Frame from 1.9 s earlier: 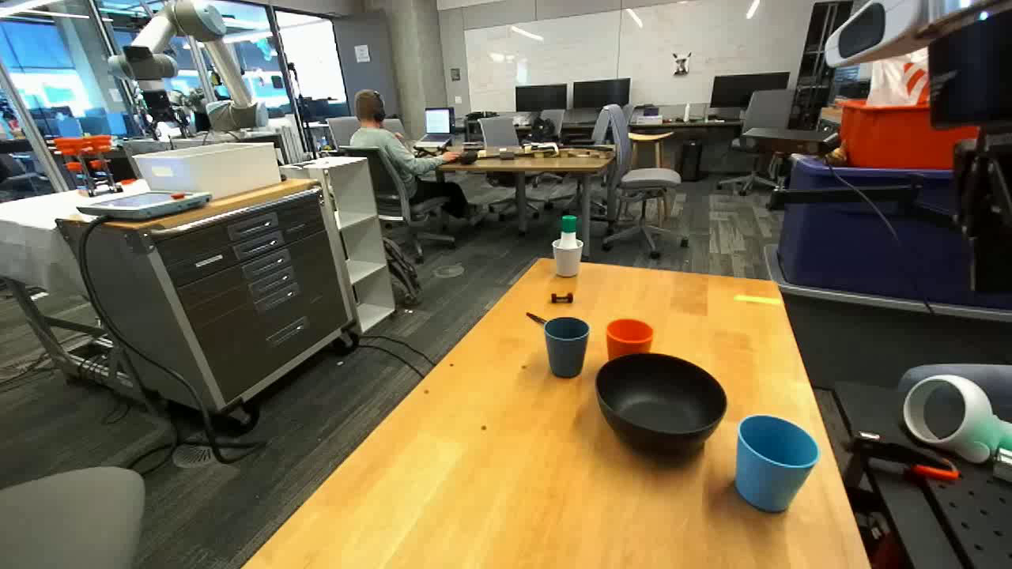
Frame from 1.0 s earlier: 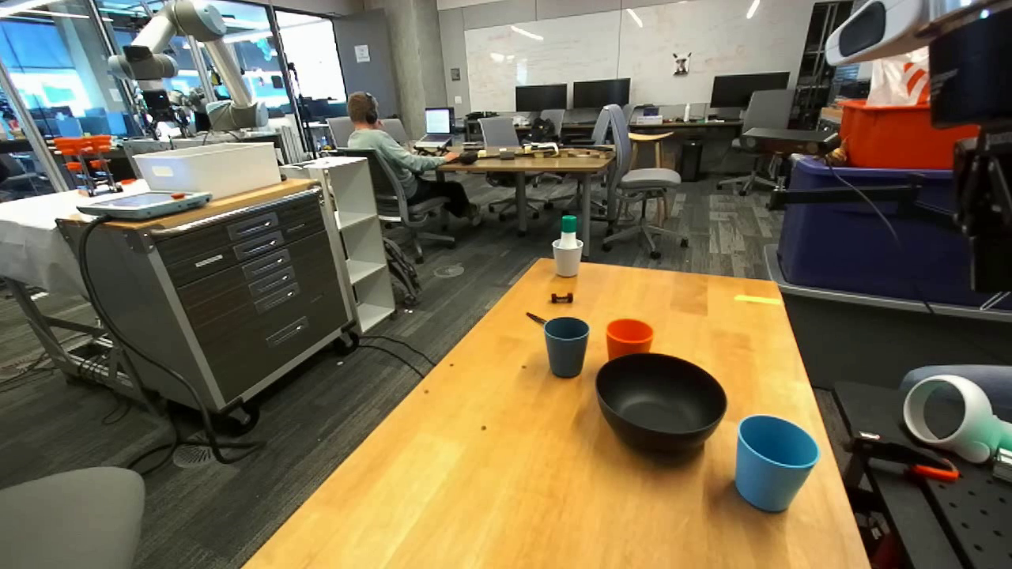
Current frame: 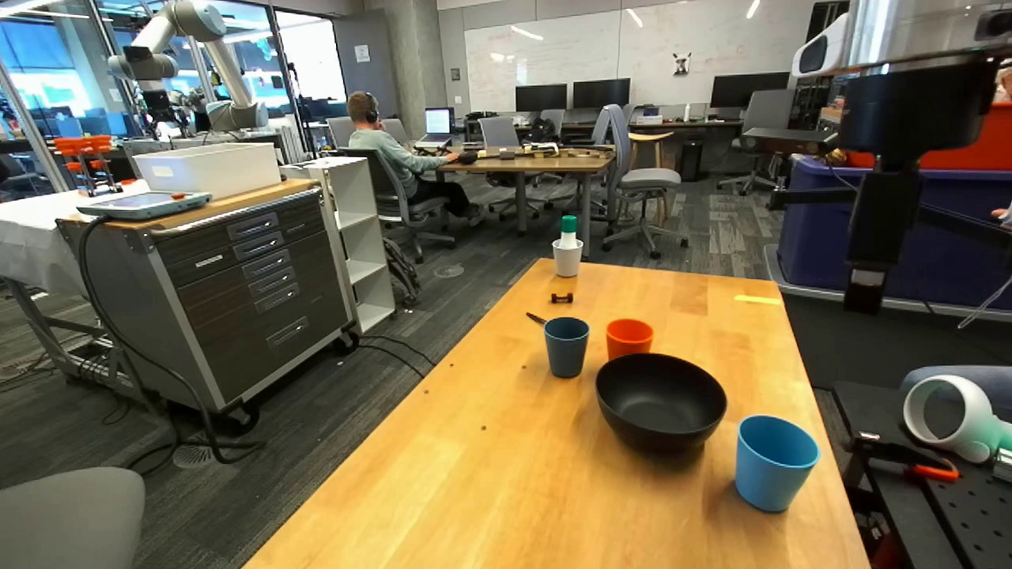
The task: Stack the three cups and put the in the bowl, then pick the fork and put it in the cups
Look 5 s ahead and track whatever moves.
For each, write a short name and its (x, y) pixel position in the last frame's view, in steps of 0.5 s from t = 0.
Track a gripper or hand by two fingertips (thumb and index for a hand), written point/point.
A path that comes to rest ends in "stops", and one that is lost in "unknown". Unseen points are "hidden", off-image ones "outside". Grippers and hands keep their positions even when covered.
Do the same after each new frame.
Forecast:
light blue cup: (775, 463) (775, 463) (775, 463) (775, 463) (775, 463) (775, 463) (775, 463) (775, 463) (773, 465) (785, 475) (805, 490)
hand on the right: (993, 212)/(1001, 224) outside outside outside (1002, 296)/(1006, 302) outside outside outside outside outside (986, 243)/(980, 252)
gripper: (868, 275)/(858, 309) (835, 280)/(811, 314) (815, 314)/(790, 351) (814, 339)/(788, 378) (806, 355)/(776, 393) (803, 375)/(773, 415) (803, 398)/(777, 442) (800, 427)/(788, 453) (785, 441)/(784, 444) (788, 444)/(786, 447) (833, 472)/(830, 475)

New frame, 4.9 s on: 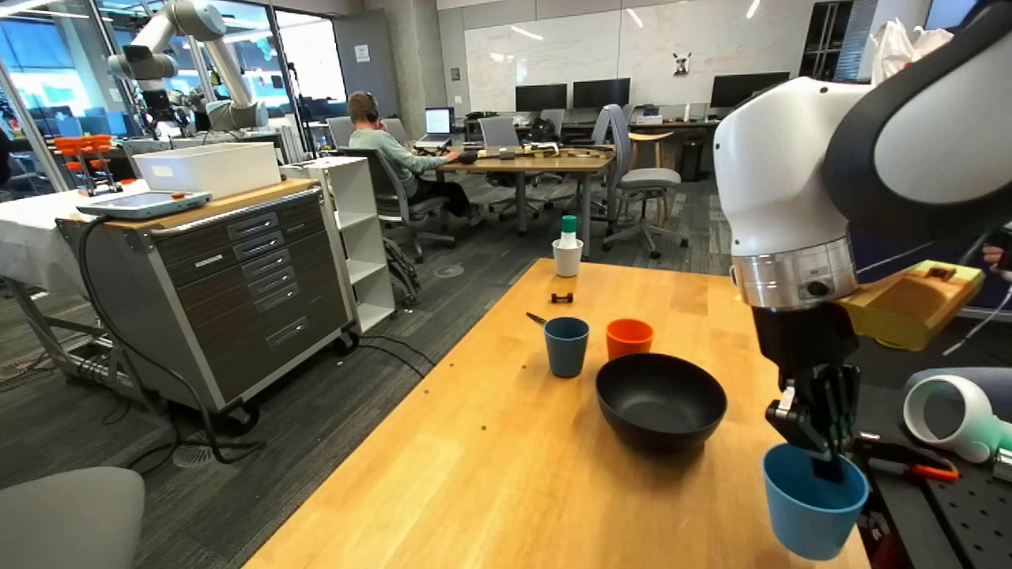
light blue cup: (814, 501) (740, 419) (669, 327) (636, 243) (640, 236) (641, 263) (636, 288) (630, 305) (630, 314) (631, 320) (631, 328)
hand on the right: (990, 248)/(985, 258) (962, 207)/(949, 217) (940, 176)/(921, 184) (931, 187)/(912, 193) (915, 211)/(897, 218) (900, 229)/(883, 237) (894, 242)/(874, 251) (895, 248)/(874, 256) (899, 253)/(878, 261) (906, 252)/(883, 258) (921, 237)/(900, 245)
gripper: (832, 474)/(830, 477) (788, 423)/(784, 424) (698, 319)/(694, 319) (663, 228)/(659, 228) (672, 231)/(668, 230) (669, 262)/(665, 262) (664, 286)/(660, 286) (656, 305)/(652, 305) (655, 313)/(652, 313) (659, 318)/(653, 317) (669, 313)/(640, 311)

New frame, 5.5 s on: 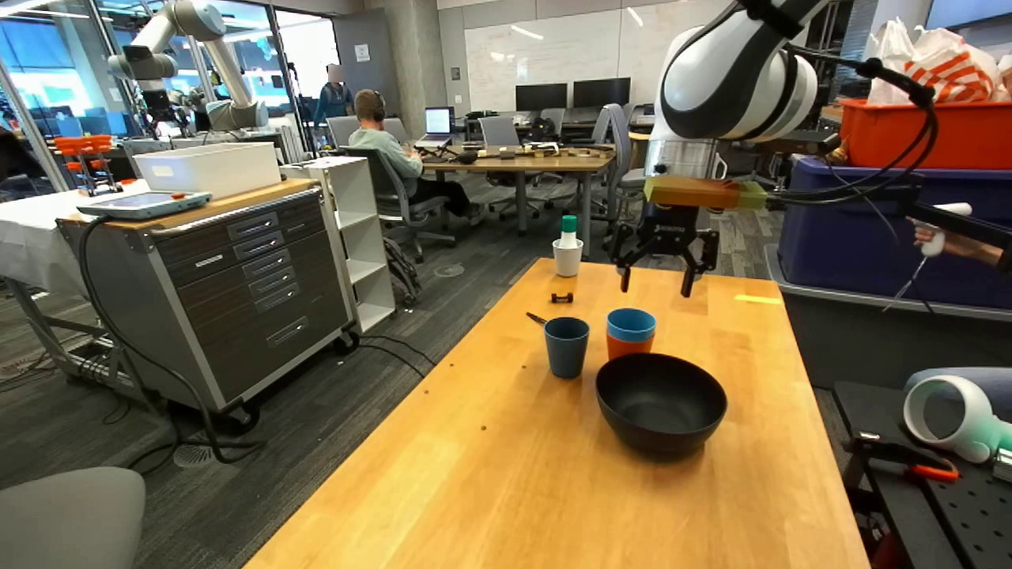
cardboard box: hidden hidden hidden hidden hidden (590, 117) (628, 114) hidden hidden hidden hidden
hand on the right: (934, 223)/(916, 232) (934, 224)/(915, 233) (925, 236)/(906, 243) (922, 252)/(901, 256) (914, 261)/(893, 265) (905, 270)/(885, 276) (896, 276)/(876, 281) (894, 275)/(873, 281) (896, 276)/(875, 281) (907, 268)/(886, 274) (931, 236)/(912, 243)
gripper: (684, 296)/(628, 292) (699, 278)/(642, 278) (713, 271)/(657, 275) (713, 278)/(657, 281) (716, 301)/(661, 305) (707, 312)/(654, 316) (700, 326)/(648, 331) (682, 337)/(644, 339) (660, 341)/(652, 341) stops

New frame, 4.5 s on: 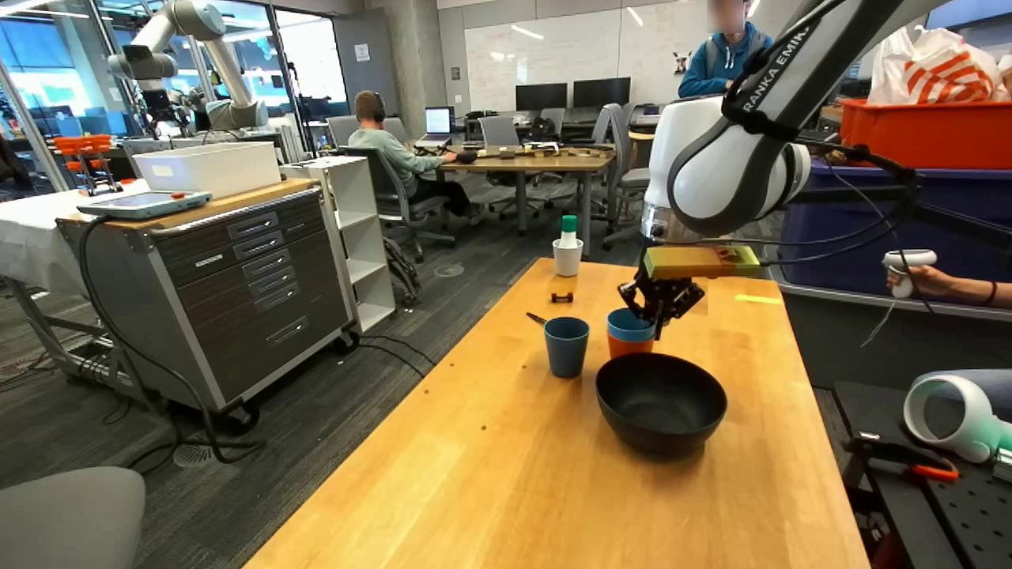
light blue cup: (631, 335) (633, 330) (636, 302) (621, 266) (593, 247) (570, 253) (565, 272) (565, 288) (572, 299) (577, 314) (579, 323)
orange cup: (629, 345) (633, 341) (634, 315) (619, 280) (590, 261) (569, 267) (564, 286) (564, 301) (571, 311) (577, 325) (579, 334)
cardboard box: hidden hidden (613, 144) (433, 198) (341, 275) (258, 377) (255, 384) (256, 387) (264, 384) stops
hand on the right: (908, 267)/(887, 273) (932, 234)/(913, 242) (939, 207)/(917, 220) (901, 201)/(882, 209) (876, 204)/(856, 212) (857, 217)/(838, 224) (857, 226)/(838, 234) (858, 236)/(839, 244) (860, 247)/(841, 254) (860, 254)/(842, 262) (864, 254)/(845, 261)
gripper: (655, 339)/(650, 339) (657, 333)/(652, 333) (661, 304)/(656, 304) (647, 269)/(643, 268) (617, 249)/(612, 248) (595, 256)/(591, 256) (586, 278)/(581, 277) (589, 289)/(585, 289) (597, 301)/(592, 301) (602, 315)/(597, 315) (614, 317)/(585, 317)

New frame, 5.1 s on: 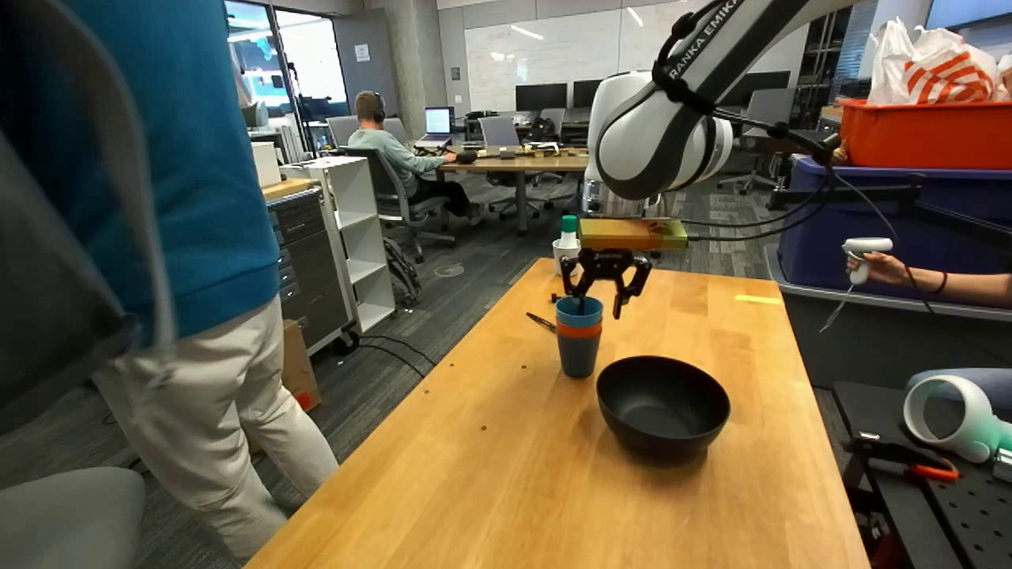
light blue cup: (579, 324) (579, 324) (579, 324) (582, 325) (583, 325) (581, 322) (580, 297) (603, 276) (635, 298) (661, 343) (669, 360)
orange cup: (579, 335) (579, 335) (579, 335) (582, 336) (582, 336) (580, 334) (579, 310) (601, 291) (633, 314) (660, 359) (668, 376)
dark blue cup: (577, 348) (577, 348) (577, 348) (580, 349) (581, 349) (580, 347) (578, 324) (599, 307) (632, 331) (658, 375) (666, 390)
hand on the right: (865, 254)/(846, 261) (866, 260)/(849, 266) (865, 264)/(846, 270) (863, 266)/(845, 273) (869, 257)/(852, 265) (888, 230)/(869, 238) (926, 198)/(904, 207) (943, 205)/(919, 214) (935, 242)/(912, 249) (936, 260)/(910, 261) (932, 263)/(906, 265)
gripper: (616, 317)/(583, 317) (628, 316)/(576, 317) (633, 325)/(586, 326) (619, 332)/(601, 332) (608, 331)/(603, 331) (607, 332)/(602, 332) (601, 306)/(595, 306) (630, 273)/(624, 273) (661, 300)/(655, 301) (688, 347)/(682, 348) (690, 359)/(685, 360)

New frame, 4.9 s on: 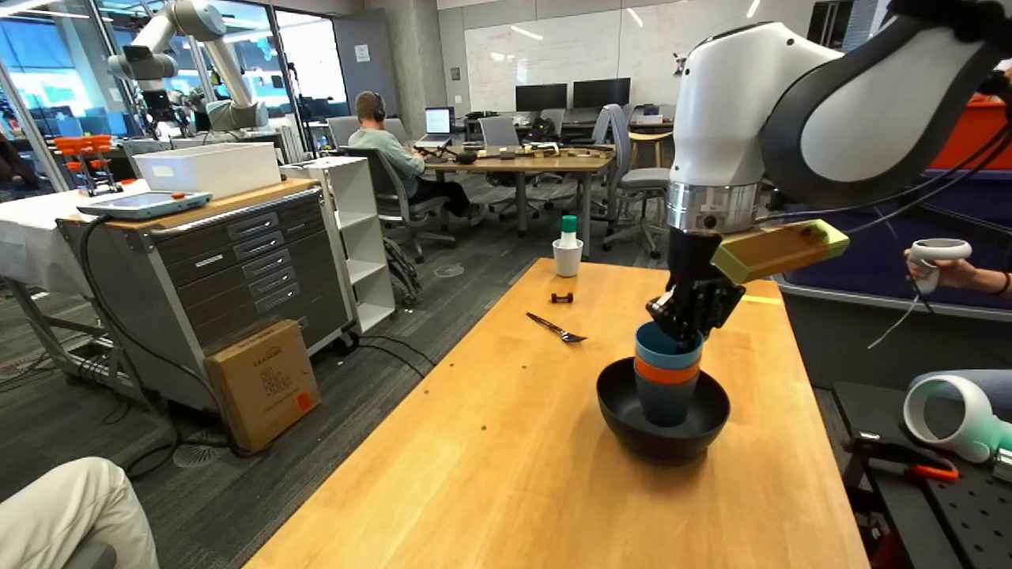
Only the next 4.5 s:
hand on the right: (933, 262)/(908, 264) (925, 267)/(900, 272) (925, 267)/(900, 272) (925, 268)/(900, 273) (926, 265)/(901, 272) (924, 243)/(900, 251) (913, 227)/(891, 235) (897, 226)/(875, 234) (921, 191)/(896, 194) outside
gripper: (690, 358)/(685, 360) (693, 367)/(688, 369) (695, 367)/(689, 369) (694, 369)/(689, 371) (708, 365)/(678, 375) (715, 353)/(662, 368) (704, 321)/(649, 335) (696, 301)/(640, 313) (671, 283)/(615, 289) (666, 281)/(609, 285)

